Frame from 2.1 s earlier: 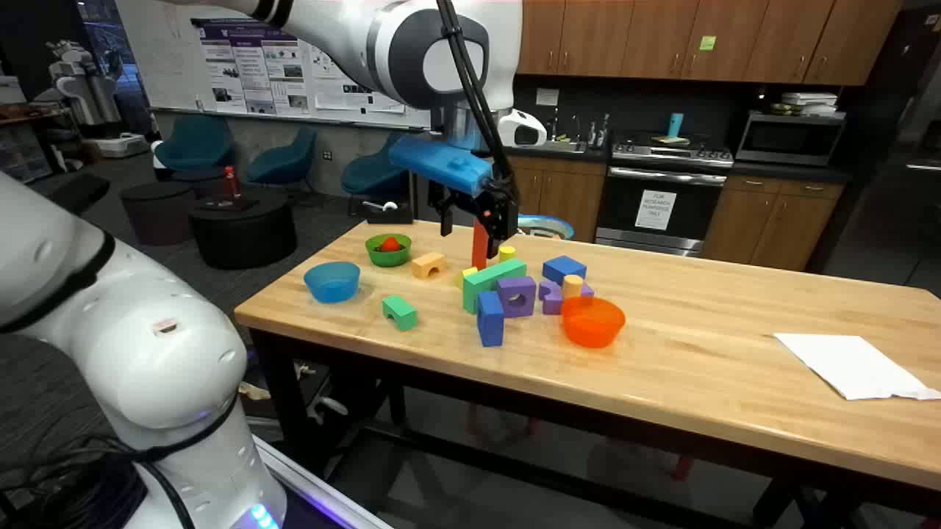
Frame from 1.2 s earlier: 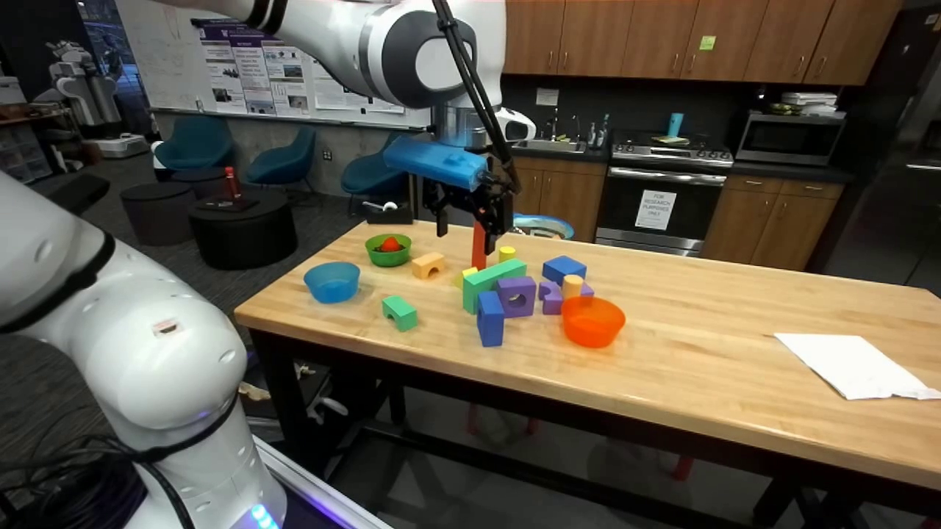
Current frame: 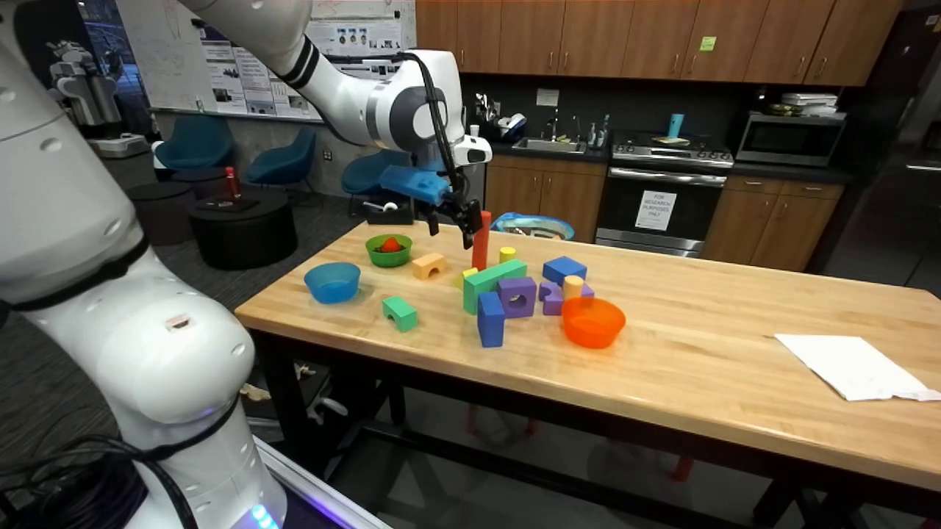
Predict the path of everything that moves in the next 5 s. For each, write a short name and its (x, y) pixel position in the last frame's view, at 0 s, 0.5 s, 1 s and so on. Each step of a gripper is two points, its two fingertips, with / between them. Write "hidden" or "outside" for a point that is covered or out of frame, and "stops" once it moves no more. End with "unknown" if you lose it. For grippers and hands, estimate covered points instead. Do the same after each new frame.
gripper: (467, 247)/(436, 235) (487, 250)/(458, 236) (499, 267)/(466, 253) (506, 271)/(472, 257) (511, 274)/(477, 261) (510, 272)/(477, 260) (509, 274)/(476, 262) (515, 273)/(483, 261) (523, 283)/(491, 269) (514, 289)/(494, 280) (509, 289)/(495, 284)

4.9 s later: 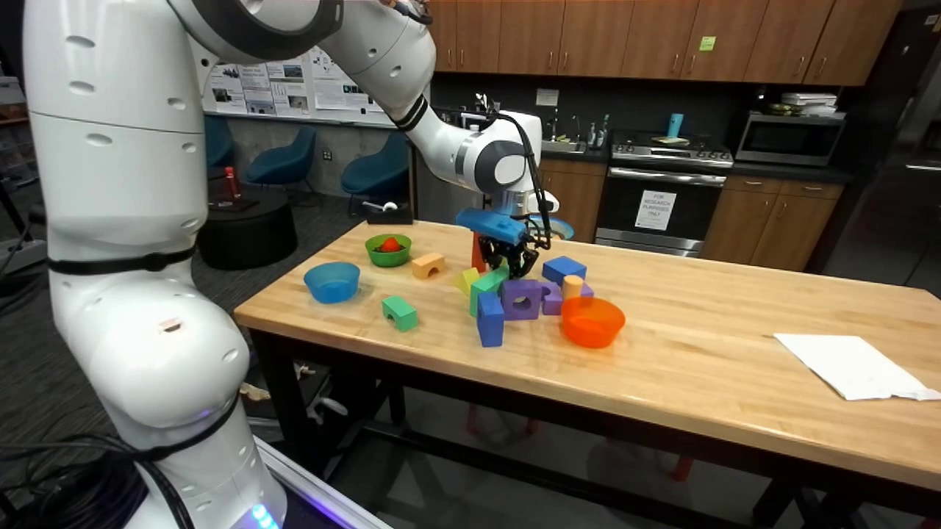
long green block: (490, 289) (478, 294) (457, 301) (443, 301) (428, 301) stops
gripper: (511, 289)/(496, 283) (497, 292)/(481, 287) (477, 295)/(460, 291) (459, 291)/(442, 289) (444, 292)/(426, 290) (436, 298)/(418, 297) (437, 299)/(418, 299) (437, 297)/(418, 297) (441, 295)/(411, 297) (446, 293)/(404, 296) (440, 287)/(398, 292)

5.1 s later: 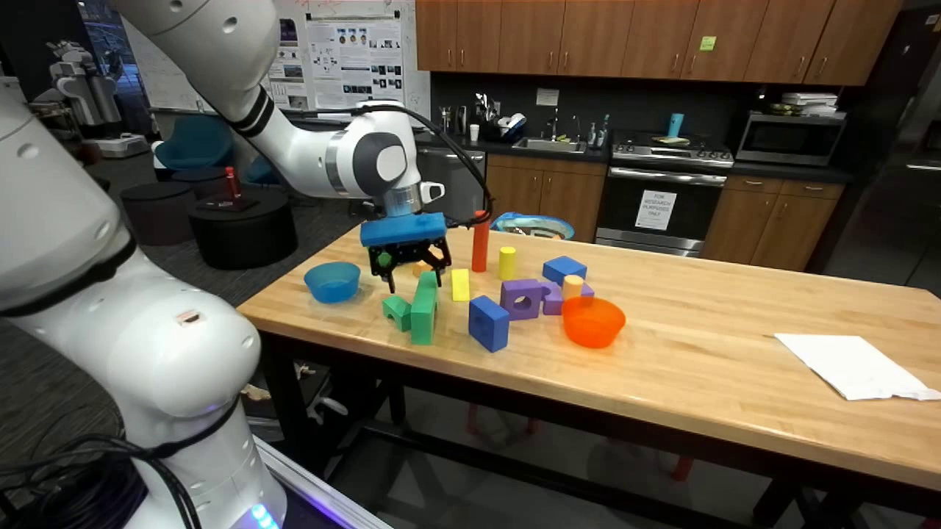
gripper: (437, 285)/(395, 291) (426, 263)/(383, 274) (442, 247)/(397, 259) (488, 244)/(438, 257) (498, 250)/(449, 264) (501, 244)/(454, 260) (505, 239)/(467, 257) (503, 251)/(468, 266) (499, 271)/(463, 284) (495, 288)/(459, 300) (497, 298)/(460, 310)

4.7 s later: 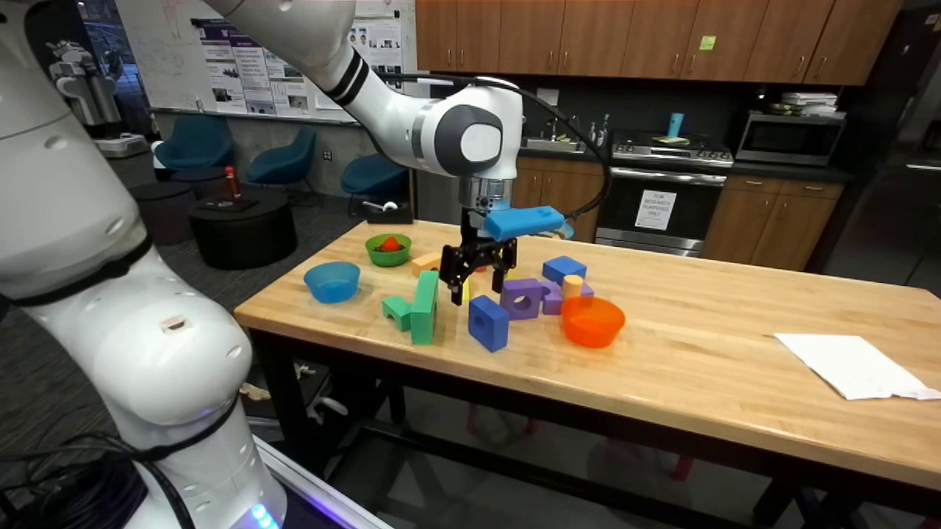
blue block with hole: (488, 323) (488, 323) (488, 323) (488, 323) (488, 322) (487, 313) (478, 294) (461, 278) (443, 268) (424, 261) (414, 259)
gripper: (495, 293)/(458, 305) (499, 300)/(462, 312) (501, 306)/(464, 317) (498, 312)/(473, 320) (494, 315)/(478, 320) (494, 304)/(478, 309) (483, 287)/(465, 291) (471, 267)/(451, 271) (446, 260)/(425, 263) (425, 251)/(405, 254) (422, 252)/(402, 253)

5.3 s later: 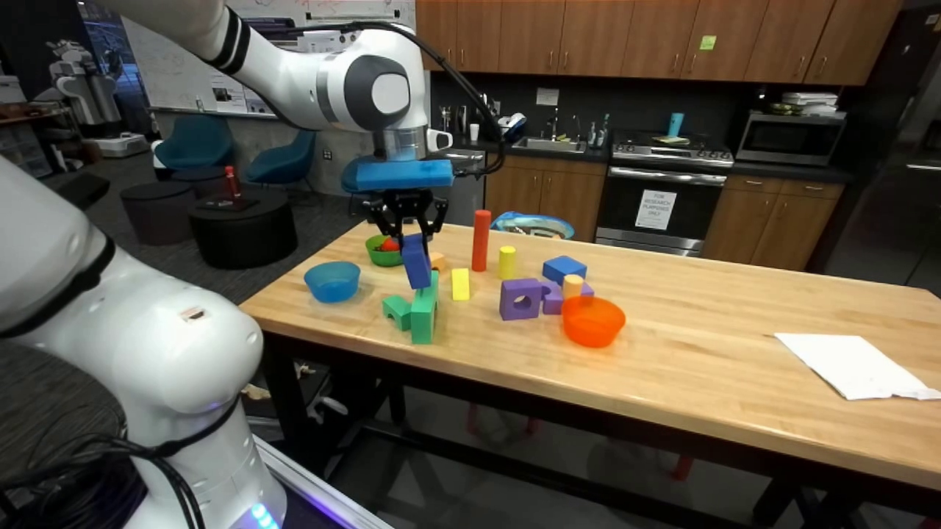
gripper: (425, 255)/(406, 256) (427, 265)/(408, 265) (429, 268)/(407, 268) (439, 263)/(395, 264) (442, 256)/(396, 258) (439, 233)/(393, 238) (432, 221)/(388, 233) (417, 215)/(380, 233) (399, 225)/(368, 244) (392, 242)/(363, 260) (391, 260)/(363, 278)

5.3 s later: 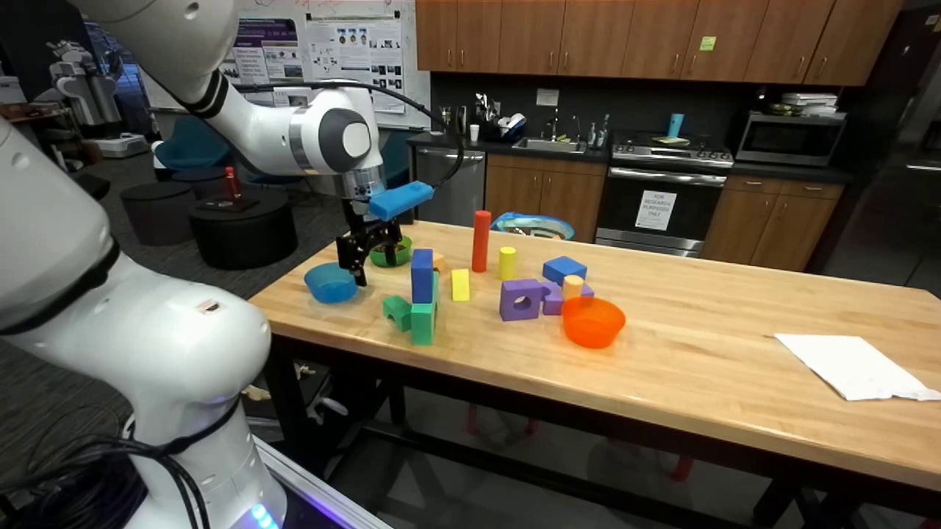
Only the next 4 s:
gripper: (391, 267)/(364, 285) (394, 277)/(367, 296) (398, 282)/(370, 302) (404, 289)/(375, 308) stops

